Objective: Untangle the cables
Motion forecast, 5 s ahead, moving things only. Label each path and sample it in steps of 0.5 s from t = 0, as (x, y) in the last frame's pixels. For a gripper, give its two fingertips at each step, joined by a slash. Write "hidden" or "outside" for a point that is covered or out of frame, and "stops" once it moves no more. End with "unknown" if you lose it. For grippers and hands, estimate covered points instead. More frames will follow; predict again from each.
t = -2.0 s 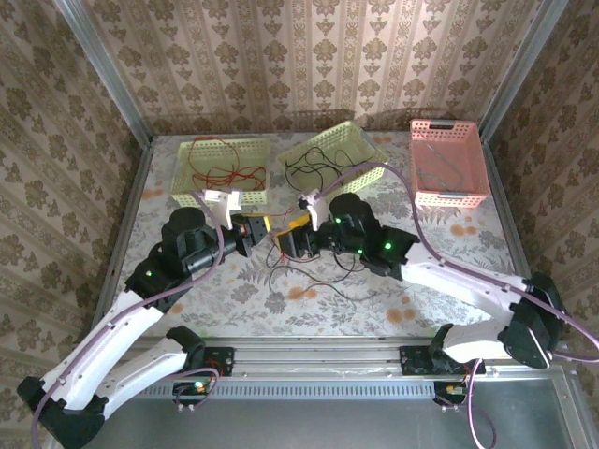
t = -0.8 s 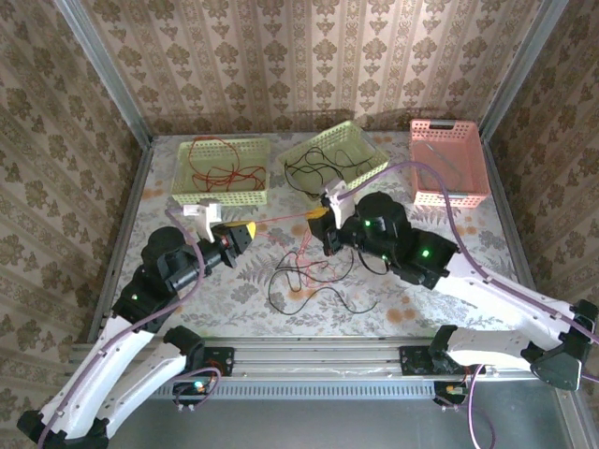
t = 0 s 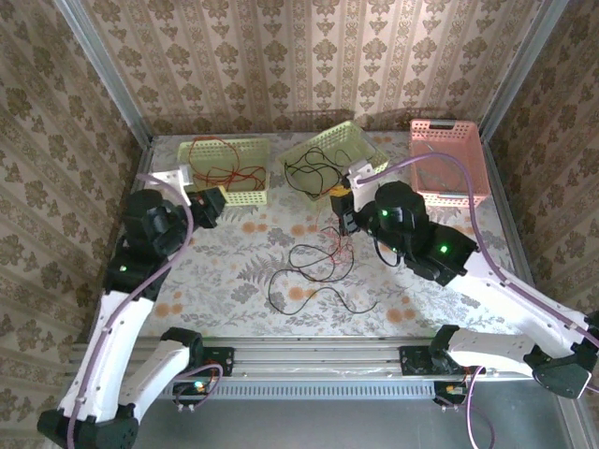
red cable: (329, 239) (320, 248) (313, 245) (306, 243) (303, 241) (302, 240) (301, 239) (367, 227) (367, 234) (340, 245) (330, 244)
black cable: (316, 257) (314, 259) (313, 260) (311, 260) (311, 260) (311, 259) (311, 259) (365, 241) (366, 242) (345, 260) (343, 260)
robot's left gripper: (219, 189)/(224, 188) (267, 210)/(286, 220) (301, 220)/(309, 229) (294, 213)/(295, 213) (289, 218)/(289, 218) (285, 216)/(286, 217) (264, 208)/(265, 209) (208, 171)/(208, 171) (273, 202)/(288, 209) (332, 211)/(349, 231) (352, 207)/(352, 208)
robot's right gripper: (334, 190)/(335, 190) (313, 209)/(314, 209) (308, 216)/(308, 216) (309, 226)/(321, 218) (318, 239)/(329, 233) (300, 257)/(311, 249) (336, 225)/(337, 225) (409, 201)/(410, 201) (384, 193)/(385, 193) (349, 188)/(350, 188) (342, 190)/(343, 190)

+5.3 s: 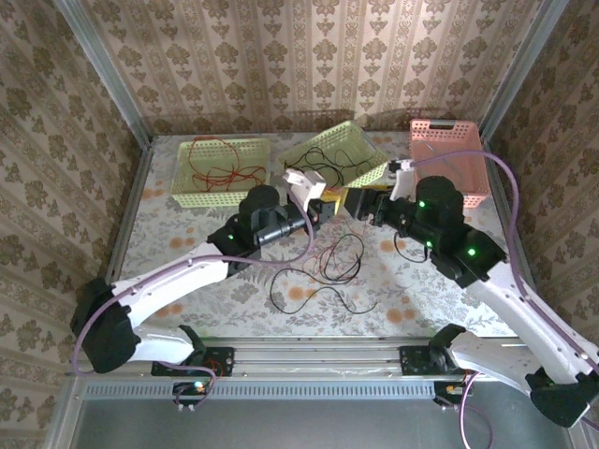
red cable: (328, 241) (305, 204) (275, 171) (258, 158) (256, 159) (254, 160) (245, 156) (202, 100) (191, 74) (180, 64) (181, 65)
black cable: (343, 259) (330, 252) (301, 242) (278, 239) (276, 239) (274, 238) (277, 235) (318, 247) (328, 245) stops
robot's left gripper: (338, 197)/(338, 197) (292, 130)/(292, 130) (251, 79)/(252, 79) (240, 71)/(241, 71) (234, 74)/(235, 75) (234, 77)/(235, 77) (218, 76)/(219, 77) outside outside outside outside
robot's right gripper: (347, 188)/(364, 186) (351, 240)/(369, 238) (320, 237)/(338, 234) (267, 258)/(284, 243) (277, 239)/(277, 238) (280, 254)/(295, 235) (279, 232)/(280, 231) (350, 243)/(351, 243) (348, 245)/(349, 244) (345, 249)/(346, 249) (338, 244)/(339, 244)

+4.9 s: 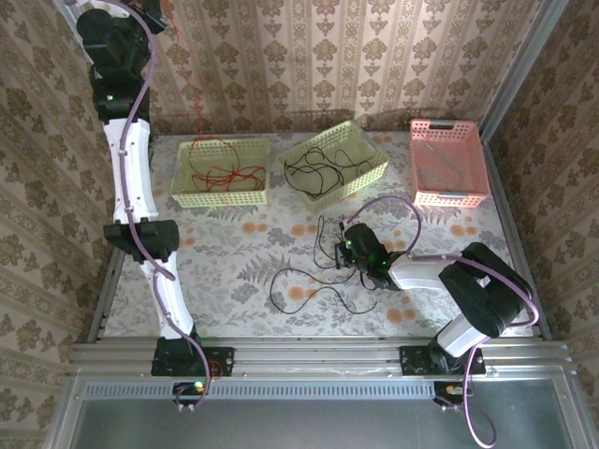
red cable: (186, 65) (162, 65) (178, 82) (211, 136) (225, 157) (231, 166) stops
black cable: (329, 243) (324, 238) (324, 239) (324, 239) (324, 240) (326, 245) (319, 239) (316, 204) (312, 170) (314, 160) (318, 156)
robot's left gripper: outside outside outside (190, 74)/(190, 73) (203, 130)/(212, 123) (187, 148)/(208, 134) (255, 244)/(276, 240) (259, 253)/(280, 252) (236, 263)/(255, 258) (228, 263)/(247, 259) (228, 267)/(249, 263)
robot's right gripper: (340, 245)/(341, 245) (330, 236)/(331, 236) (333, 240)/(334, 240) (333, 242)/(334, 242) (331, 246)/(332, 246) (334, 239)/(335, 238) (327, 218)/(328, 218) (317, 196)/(318, 196) (318, 124)/(319, 124) (345, 80)/(346, 80) (342, 77)/(343, 77)

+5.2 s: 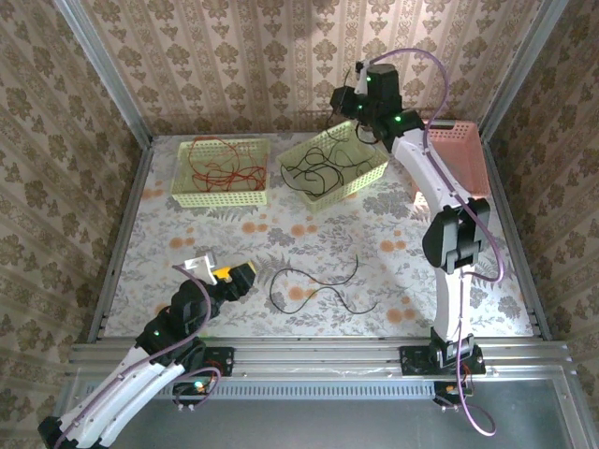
black cable: (319, 154) (318, 161) (316, 168) (316, 173) stops
black cable: (316, 289) (316, 289) (316, 289) (316, 289) (316, 289) (316, 289) (316, 289) (316, 289) (313, 281) (309, 273) (307, 269)
robot's left gripper: (230, 268)/(250, 263) (232, 269)/(253, 265) (234, 267)/(255, 263) (235, 266)/(258, 262) (241, 262)/(269, 258) (243, 253)/(271, 249) (248, 259)/(276, 254) (255, 275)/(282, 270) (256, 274)/(281, 270) (251, 266)/(277, 262) (242, 268)/(268, 262)
robot's right gripper: (334, 95)/(335, 96) (321, 125)/(333, 126) (331, 148)/(344, 147) (346, 211)/(377, 209) (364, 225)/(390, 228) (361, 233)/(380, 234) (332, 256)/(349, 251) (318, 297)/(333, 287) (321, 292)/(336, 281) (301, 259)/(318, 248) (305, 269)/(326, 262)

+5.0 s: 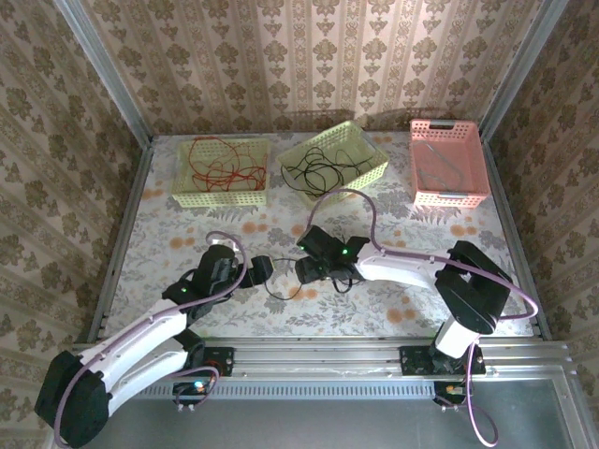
black cable: (307, 269) (311, 269) (317, 262) (323, 215) (332, 129) (343, 111) (345, 133) (343, 155) (343, 162) stops
robot's left gripper: (242, 268)/(268, 262) (242, 269)/(268, 263) (241, 269)/(266, 264) (243, 265)/(269, 260) (246, 260)/(271, 255) (245, 259)/(270, 255) (243, 263)/(268, 259) (242, 264)/(268, 261) (237, 240)/(267, 242) (219, 235)/(255, 239) (202, 227)/(237, 237)
robot's right gripper: (305, 269)/(326, 262) (312, 272)/(317, 271) (320, 247)/(320, 247) (321, 186)/(321, 186) (338, 83)/(339, 82) (351, 46)/(352, 46) (345, 116)/(345, 116) (330, 144)/(344, 145) (350, 157)/(371, 157) (365, 224)/(401, 215) (366, 238)/(400, 226)

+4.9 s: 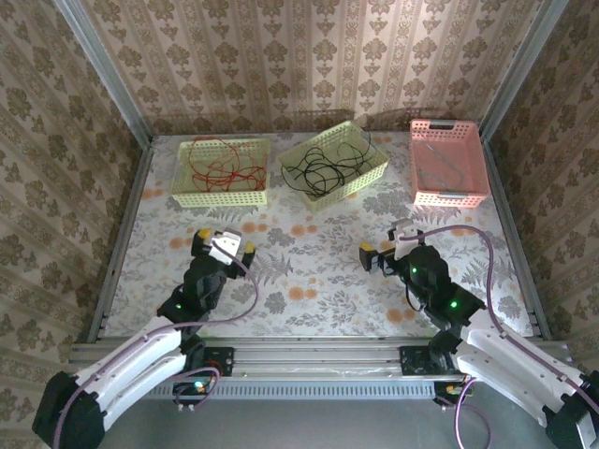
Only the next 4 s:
robot's left gripper: (211, 230)/(246, 242) (174, 228)/(208, 229) (182, 208)/(214, 209) stops
robot's right gripper: (367, 241)/(401, 230) (367, 236)/(401, 221) (378, 233)/(413, 220) (399, 216)/(434, 210) (399, 205)/(432, 203) stops

